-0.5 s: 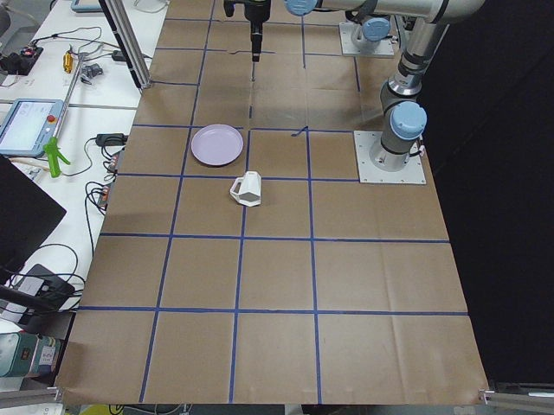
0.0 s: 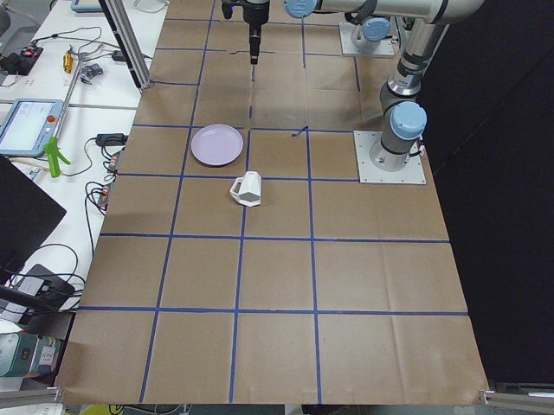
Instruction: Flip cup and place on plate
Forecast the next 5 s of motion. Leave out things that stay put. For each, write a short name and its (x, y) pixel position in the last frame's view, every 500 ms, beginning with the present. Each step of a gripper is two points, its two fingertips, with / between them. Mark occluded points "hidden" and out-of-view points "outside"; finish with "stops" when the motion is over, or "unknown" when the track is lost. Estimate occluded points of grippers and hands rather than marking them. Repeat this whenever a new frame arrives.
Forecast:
white faceted cup: (247, 188) (247, 188) (247, 188) (247, 188) (247, 188) (247, 188) (247, 188) (247, 186) (239, 171) (229, 152) (221, 137)
black robot gripper: (254, 64)/(255, 56) (254, 100)/(255, 91) (254, 135)/(255, 125) (254, 171)/(255, 160) (253, 181)/(254, 178) (252, 187)/(252, 193) (250, 190)/(250, 199) (249, 188)/(249, 193) (240, 172)/(240, 175) (227, 151)/(228, 153) (219, 134)/(219, 135)

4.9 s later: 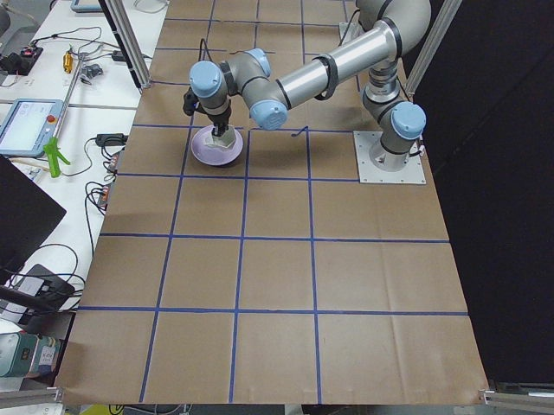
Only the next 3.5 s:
black robot gripper: (218, 135)/(219, 137) (221, 131)/(220, 132) (223, 128)/(222, 127) (225, 129)/(219, 124) (228, 119)/(220, 111) (235, 95)/(228, 87) (242, 72)/(236, 64) (254, 61)/(252, 53)

